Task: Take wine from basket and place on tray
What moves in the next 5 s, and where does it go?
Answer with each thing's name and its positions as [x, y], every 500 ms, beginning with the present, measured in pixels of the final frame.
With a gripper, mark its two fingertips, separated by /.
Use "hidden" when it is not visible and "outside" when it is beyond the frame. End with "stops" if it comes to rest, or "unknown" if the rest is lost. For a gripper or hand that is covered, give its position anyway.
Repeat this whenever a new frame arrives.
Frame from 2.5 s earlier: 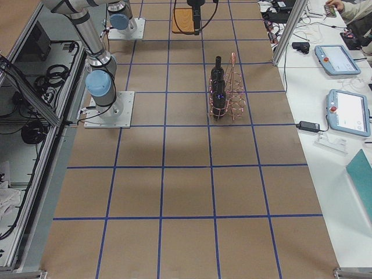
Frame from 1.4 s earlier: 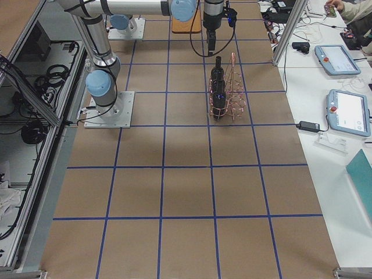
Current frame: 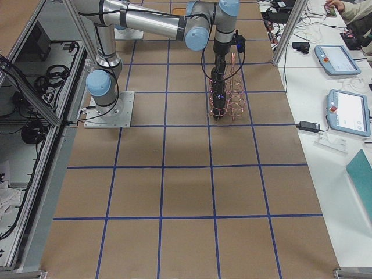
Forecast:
dark wine bottle: [219, 89] [219, 89] [219, 89] [217, 87] [210, 74] [203, 61] [196, 48] [189, 33] [190, 37] [191, 43] [192, 45]
robot's right gripper: [217, 64]/[219, 76] [217, 68]/[218, 79] [218, 72]/[218, 81] [218, 74]/[219, 79] [219, 70]/[220, 75] [214, 50]/[214, 54] [192, 24]/[191, 28] [187, 13]/[187, 16] [190, 19]/[189, 22] [191, 27]/[190, 31] [192, 28]/[191, 32]

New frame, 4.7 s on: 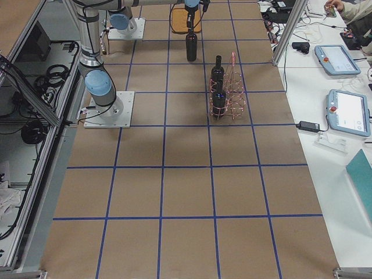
robot's left gripper: outside outside outside outside outside outside [195, 9]/[198, 17] [193, 20]/[194, 29] [192, 24]/[191, 31] [192, 25]/[192, 28] [195, 19]/[195, 23]
robot's right gripper: [191, 29]/[190, 32] [193, 24]/[191, 30] [204, 16]/[204, 26] [204, 23]/[207, 34] [201, 28]/[204, 39] stops

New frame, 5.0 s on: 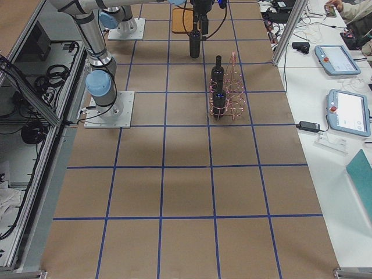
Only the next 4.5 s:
dark wine bottle: [195, 41] [196, 27] [193, 19] [190, 12] stops
robot's left gripper: [194, 20]/[194, 23] [196, 6]/[196, 9] outside outside outside outside outside outside stops

